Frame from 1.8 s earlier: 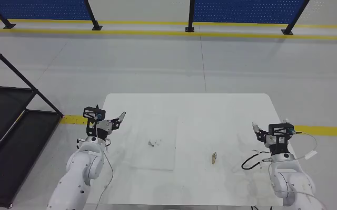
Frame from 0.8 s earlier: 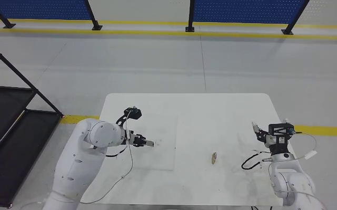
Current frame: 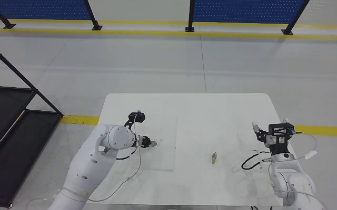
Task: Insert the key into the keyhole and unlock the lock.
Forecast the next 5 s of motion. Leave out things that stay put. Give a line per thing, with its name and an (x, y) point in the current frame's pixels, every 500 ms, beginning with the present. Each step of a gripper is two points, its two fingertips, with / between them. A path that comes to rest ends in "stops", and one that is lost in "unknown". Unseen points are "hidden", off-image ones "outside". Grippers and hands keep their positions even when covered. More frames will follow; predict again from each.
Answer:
small silver key: hidden (151, 143) (151, 143) (151, 143) (150, 142) (149, 138) (143, 131) stops
robot's left gripper: (136, 141)/(158, 144) (143, 144)/(153, 145) (146, 143)/(153, 144) (150, 144)/(151, 144) (152, 140)/(152, 140) (152, 137)/(152, 137) (140, 128)/(140, 128) stops
robot's right gripper: (251, 123)/(287, 121) (251, 123)/(287, 121) (251, 123)/(287, 121) (251, 123)/(287, 121) (251, 123)/(287, 121) (251, 123)/(287, 121) (251, 123)/(287, 121) (251, 123)/(287, 121) (225, 133)/(255, 122) (213, 141)/(244, 133) (209, 149)/(240, 143)

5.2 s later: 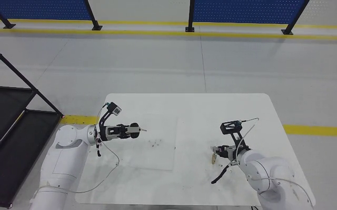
brass padlock: (214, 158) (214, 158) (214, 158) (214, 158) (214, 158) (214, 158) (215, 155) (204, 149) (202, 149) (202, 147) (199, 148)
robot's right gripper: (209, 149)/(240, 143) (204, 154)/(235, 148) (202, 159)/(231, 154) (206, 160)/(223, 157) (206, 160)/(219, 157) (208, 160)/(217, 159) (213, 156)/(214, 156) (201, 149)/(201, 149) (197, 149)/(198, 150) (199, 147)/(198, 147) (193, 147)/(193, 147)

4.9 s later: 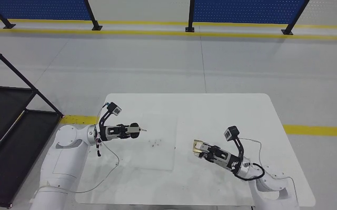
small silver key: (142, 129) (148, 131) (173, 139) (180, 139) (181, 140) (183, 142) (186, 141) (187, 141) (188, 141) stops
robot's left gripper: (141, 129)/(141, 129) (145, 131)/(145, 131) (174, 139)/(174, 139) (178, 138)/(178, 138) (180, 139)/(180, 139) (182, 141)/(182, 141) (185, 140)/(185, 140) (186, 140)/(186, 140) (187, 141)/(187, 141) (187, 143)/(187, 143) (188, 145)/(188, 145)

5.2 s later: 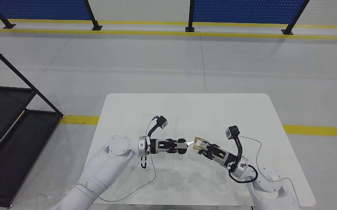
small silver key: (189, 143) (190, 143) (181, 142) (175, 141) (168, 135) (167, 133) (169, 133) (170, 136) (174, 138) (176, 142) (177, 146)
robot's left gripper: (188, 146)/(188, 146) (189, 146)/(189, 146) (180, 145)/(180, 145) (177, 144)/(177, 144) (165, 135)/(165, 135) (165, 133)/(165, 134) (167, 133)/(167, 133) (168, 135)/(168, 135) (173, 138)/(173, 138) (174, 139)/(174, 139) (176, 146)/(176, 146)
robot's right gripper: (195, 143)/(195, 143) (194, 145)/(194, 145) (195, 146)/(194, 147) (194, 148)/(194, 148) stops

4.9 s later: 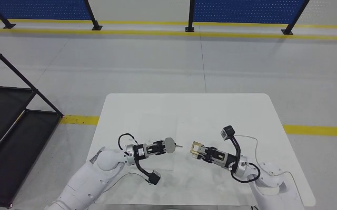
small silver key: (177, 146) (178, 146) (180, 145) (181, 147) (182, 147) (183, 148) (183, 151) (183, 154) (181, 156) (180, 157) (179, 160)
brass padlock: (197, 149) (196, 147) (195, 147) (193, 150) (193, 151) (193, 151) (193, 154) (194, 157) (193, 158) stops
robot's left gripper: (176, 144)/(176, 144) (177, 146)/(177, 146) (178, 144)/(178, 144) (180, 145)/(180, 145) (180, 146)/(180, 146) (181, 147)/(181, 147) (182, 152)/(182, 152) (182, 155)/(182, 155) (179, 157)/(179, 157) (178, 157)/(178, 157) (177, 160)/(177, 160)
robot's right gripper: (193, 149)/(192, 149) (192, 148)/(192, 148) (190, 147)/(190, 147) (188, 150)/(188, 150) (188, 151)/(188, 151) (188, 151)/(188, 152) (188, 155)/(188, 155) (190, 159)/(190, 159) (191, 163)/(191, 163) stops

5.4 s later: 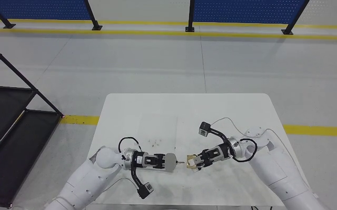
small silver key: (179, 163) (180, 161) (181, 160) (181, 158) (181, 159) (181, 159) (184, 160) (185, 159) stops
robot's left gripper: (178, 163)/(178, 163) (179, 162)/(179, 162) (179, 159)/(179, 159) (179, 159)/(179, 159) (180, 160)/(180, 160) (180, 160)/(180, 160) (181, 160)/(181, 160) (183, 160)/(183, 160) (177, 152)/(180, 155) (162, 128)/(171, 161) (160, 122)/(170, 157)

